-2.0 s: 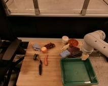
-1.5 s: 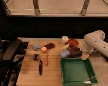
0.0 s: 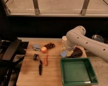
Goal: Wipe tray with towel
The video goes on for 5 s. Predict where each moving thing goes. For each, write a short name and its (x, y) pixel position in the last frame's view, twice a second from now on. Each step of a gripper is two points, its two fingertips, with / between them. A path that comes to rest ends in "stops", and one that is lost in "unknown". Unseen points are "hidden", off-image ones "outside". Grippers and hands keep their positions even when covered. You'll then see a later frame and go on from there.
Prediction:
robot's right gripper: (68, 56)/(64, 47) (64, 53)/(60, 44) (52, 48)/(48, 40) (44, 47)/(40, 40) (44, 47)/(40, 40) (41, 47)/(37, 40) (39, 48)/(35, 42) (39, 50)/(36, 43) (39, 51)/(37, 45) (38, 52)/(36, 48) (37, 50)/(37, 49)

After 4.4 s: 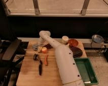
grey-blue towel: (36, 47) (35, 48) (37, 48) (38, 45) (49, 52) (59, 58) (63, 62) (65, 66) (68, 69) (73, 73) (74, 73)
robot's right gripper: (38, 52)/(36, 47) (37, 50)/(37, 49) (38, 49)/(38, 49) (41, 46)/(40, 46) (48, 49)/(48, 48) (61, 59)/(61, 58) (65, 62)/(65, 62) (66, 64)/(66, 63) (70, 71)/(70, 70) (76, 75)/(76, 74) (76, 75)/(76, 75)

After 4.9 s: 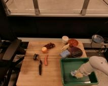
grey-blue towel: (74, 73) (74, 73) (72, 73) (70, 73) (74, 73) (76, 71) (75, 67) (72, 72) (77, 74) (81, 70) (75, 69)
robot's right gripper: (76, 75)/(76, 75) (76, 75)/(76, 74) (75, 70)/(75, 69) (71, 71)/(71, 71) (75, 76)/(75, 76) (81, 72)/(82, 71) (77, 69)/(77, 68) (73, 75)/(73, 74) (80, 76)/(80, 76) (84, 71)/(84, 71) (76, 70)/(76, 69)

